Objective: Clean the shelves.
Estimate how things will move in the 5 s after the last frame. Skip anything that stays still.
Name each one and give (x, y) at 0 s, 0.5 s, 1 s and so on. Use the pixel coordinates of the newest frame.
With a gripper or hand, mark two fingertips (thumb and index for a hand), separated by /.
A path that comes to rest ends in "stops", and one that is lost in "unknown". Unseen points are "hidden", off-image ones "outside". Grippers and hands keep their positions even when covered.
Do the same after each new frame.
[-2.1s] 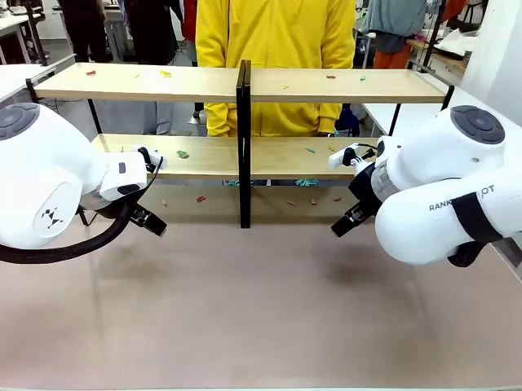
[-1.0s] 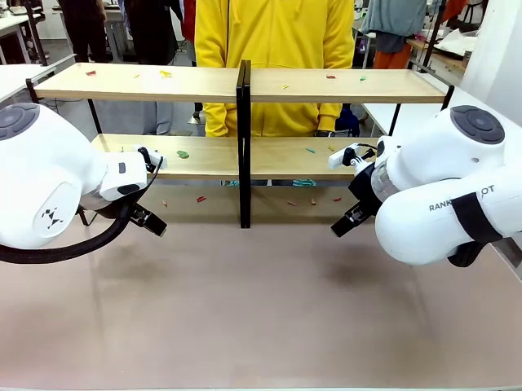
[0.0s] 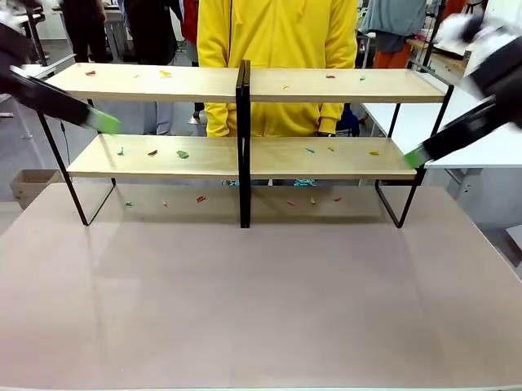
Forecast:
turquoise microfiber duster: (249, 175) (248, 175) (248, 174) (266, 87) (237, 0) hidden hidden hidden (196, 1) (192, 2) (191, 3)
hand on the left: outside outside outside (256, 42)/(265, 54) (227, 0)/(219, 0) outside outside (220, 0)/(205, 0) (224, 1)/(206, 2) (226, 4)/(209, 5) (226, 6)/(209, 6)
robot's left gripper: (103, 123)/(81, 108) outside outside outside outside outside outside outside outside outside/(67, 38) outside/(84, 34)
robot's right gripper: (451, 139)/(418, 155) outside/(503, 72) outside/(495, 61) outside/(486, 60) (516, 61)/(473, 69) (511, 54)/(468, 58) stops

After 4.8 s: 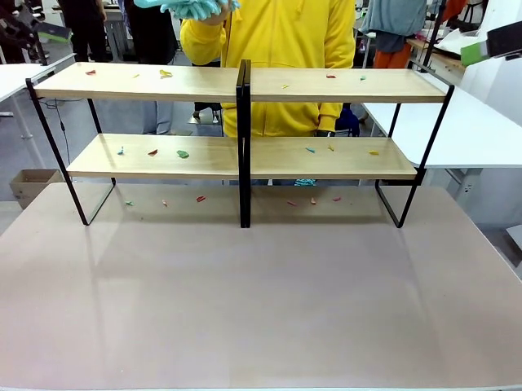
turquoise microfiber duster: (192, 2) (190, 4) (193, 7) (192, 8) (194, 6) (202, 12) (122, 23) hidden hidden hidden (45, 208)
turquoise microfiber duster: (306, 177) (306, 177) (306, 177) (307, 177) (308, 177) (312, 177) (314, 177) hidden hidden (249, 174) (279, 72)
hand on the left: (226, 5)/(209, 6) (226, 7)/(209, 7) (229, 9)/(211, 9) (230, 9)/(212, 10) (233, 7)/(216, 8) (258, 59)/(248, 68) outside outside (233, 179)/(226, 183) outside (247, 46)/(241, 57)
robot's left gripper: outside/(73, 36) outside/(133, 21) outside/(163, 29) outside/(176, 9) (181, 4)/(180, 9) (185, 13)/(184, 20) (70, 21)/(70, 29) outside outside outside outside

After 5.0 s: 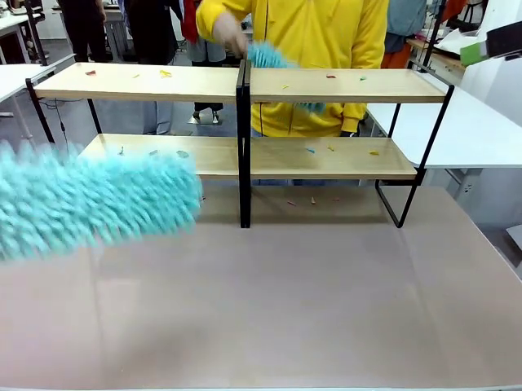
turquoise microfiber duster: (45, 208) (45, 318) (72, 285) (147, 235) (150, 235) (160, 227) (170, 219) (175, 213) (155, 212) (128, 206) (113, 212)
turquoise microfiber duster: (279, 72) (271, 3) (262, 45) (276, 54) (295, 51) (324, 53) (354, 55) (381, 58) (399, 62) (401, 70) (349, 116)
green paper scrap: (362, 78) (362, 78) (362, 78) (362, 78) (362, 78) hidden hidden hidden hidden (449, 125) (442, 165)
hand on the left: (247, 46)/(241, 57) (258, 8)/(253, 18) (271, 11)/(262, 23) (274, 20)/(266, 36) (284, 20)/(276, 38) (311, 25)/(305, 43) (338, 29)/(333, 47) (363, 33)/(358, 51) (376, 34)/(370, 52) (372, 43)/(367, 59) (328, 89)/(322, 102)
robot's left gripper: outside outside outside (117, 259)/(113, 261) (115, 253)/(112, 254) (142, 231)/(138, 233) (160, 229)/(156, 230) (165, 231)/(161, 232) (148, 231)/(143, 233) (113, 217)/(108, 219) (92, 227)/(87, 229)

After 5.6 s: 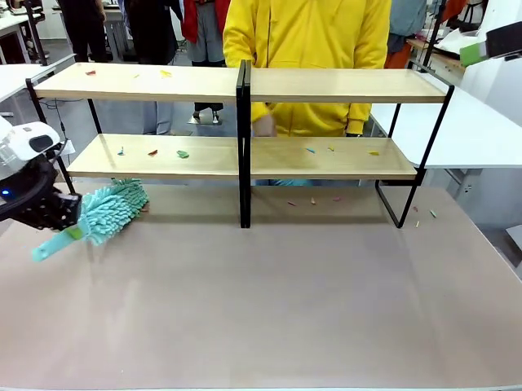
turquoise microfiber duster: (96, 218) (61, 252) (55, 269) (66, 251) (37, 164) (0, 41) hidden hidden hidden hidden (98, 259)
turquoise microfiber duster: (285, 173) (249, 175) hidden (238, 118) (222, 32) (190, 33) (138, 36) (104, 36) (95, 28) (146, 30) (219, 52)
red paper scrap: (91, 72) (91, 72) (91, 72) (91, 72) (91, 72) (91, 72) (84, 72) (68, 132) (68, 226) (64, 232) (64, 232)
thin yellow paper scrap: (136, 76) (136, 76) (136, 76) (136, 76) (136, 76) (136, 76) hidden hidden hidden hidden (105, 145)
yellow paper scrap: (166, 73) (166, 73) (166, 73) (166, 73) (166, 73) (149, 73) (104, 73) (78, 103) (89, 151) stops
pink paper scrap: (144, 211) (140, 250) (137, 290) (131, 297) stops
red paper scrap: (145, 207) (142, 247) (140, 286) (134, 292) stops
hand on the left: (276, 143)/(268, 153) outside (232, 172)/(224, 178) (218, 102)/(210, 111) (203, 9)/(198, 20) (190, 2)/(185, 14) (158, 0)/(155, 10) (132, 2)/(134, 13) (128, 4)/(132, 13) (159, 18)/(158, 29) (197, 43)/(193, 55)
robot's left gripper: (74, 237)/(69, 238) (20, 266)/(16, 265) outside outside outside outside outside outside outside outside outside

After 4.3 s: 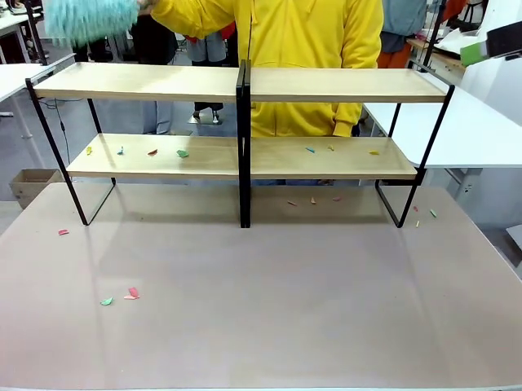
turquoise microfiber duster: hidden (90, 261) (110, 257) (208, 214) (273, 182) (285, 173) (295, 160) (288, 156) (349, 183) (294, 269) (243, 284)
turquoise microfiber duster: (98, 15) (219, 52) hidden hidden hidden hidden (210, 73) hidden hidden (162, 122) (147, 118)
hand on the left: (133, 2)/(135, 11) (197, 43)/(193, 55) outside outside outside (215, 108)/(207, 116) (202, 33)/(197, 42) (220, 68)/(214, 77) outside (181, 77)/(173, 85) outside
robot's left gripper: outside outside outside (228, 214)/(224, 217) (230, 214)/(226, 217) (273, 207)/(269, 209) (294, 189)/(289, 191) (296, 182)/(290, 184) (338, 190)/(332, 191) (288, 326)/(283, 325) (154, 318)/(152, 316)

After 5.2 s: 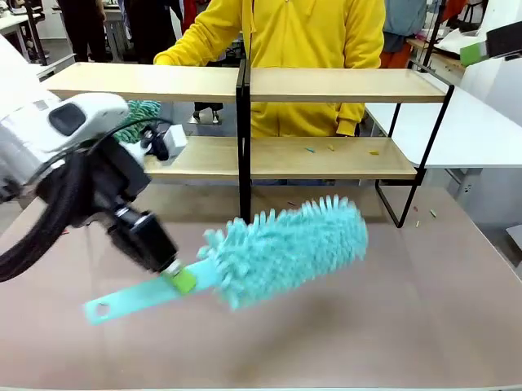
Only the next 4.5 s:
turquoise microfiber duster: (245, 261) (275, 176) (282, 151) (285, 150) (306, 155) (342, 158) (370, 167) (373, 181) (337, 203) (330, 235)
turquoise microfiber duster: (137, 116) hidden (86, 101) hidden hidden hidden hidden hidden hidden hidden
blue paper scrap: (310, 150) hidden (310, 150) (310, 150) (310, 150) hidden hidden hidden (381, 226) hidden
small yellow paper scrap: (330, 148) (330, 148) (330, 148) (330, 148) (330, 148) hidden hidden hidden (367, 242) hidden
yellow paper scrap: (374, 152) (374, 152) (374, 152) (374, 152) (375, 153) (379, 154) (389, 156) hidden (380, 204) hidden
robot's left gripper: (183, 294)/(180, 294) (260, 197)/(255, 200) (285, 171)/(280, 174) (285, 174)/(280, 177) (308, 178)/(303, 181) (341, 185)/(336, 187) (366, 193)/(361, 194) (350, 201)/(344, 201) (308, 229)/(302, 228) (270, 247)/(267, 246)

